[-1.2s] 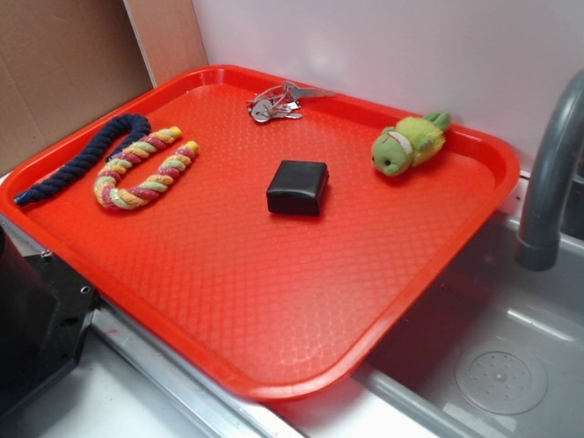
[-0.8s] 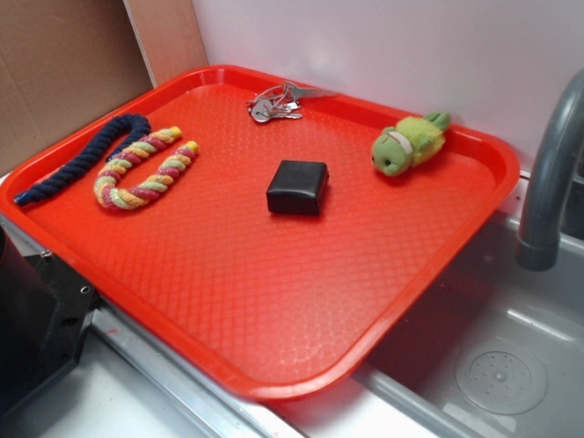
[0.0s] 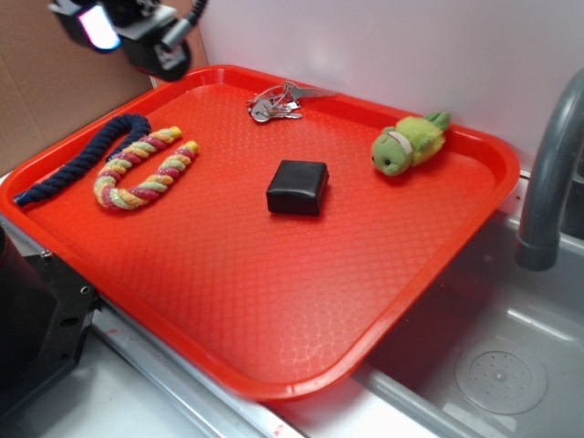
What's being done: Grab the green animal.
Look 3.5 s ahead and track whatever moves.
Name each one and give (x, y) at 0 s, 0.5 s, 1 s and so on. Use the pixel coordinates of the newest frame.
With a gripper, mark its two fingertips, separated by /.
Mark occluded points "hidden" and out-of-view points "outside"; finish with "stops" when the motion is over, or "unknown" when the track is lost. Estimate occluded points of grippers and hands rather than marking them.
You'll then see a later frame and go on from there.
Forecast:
green plush turtle: (410, 143) (410, 143) (410, 143) (416, 144) (422, 146) (429, 147) (375, 129) (249, 42)
robot's right gripper: (116, 24)/(171, 38) (266, 49)/(326, 71) (304, 75)/(366, 100) (327, 100)/(387, 126) (378, 125)/(435, 154) (396, 138)/(451, 167) (375, 139)/(414, 159) (221, 39)/(259, 55)

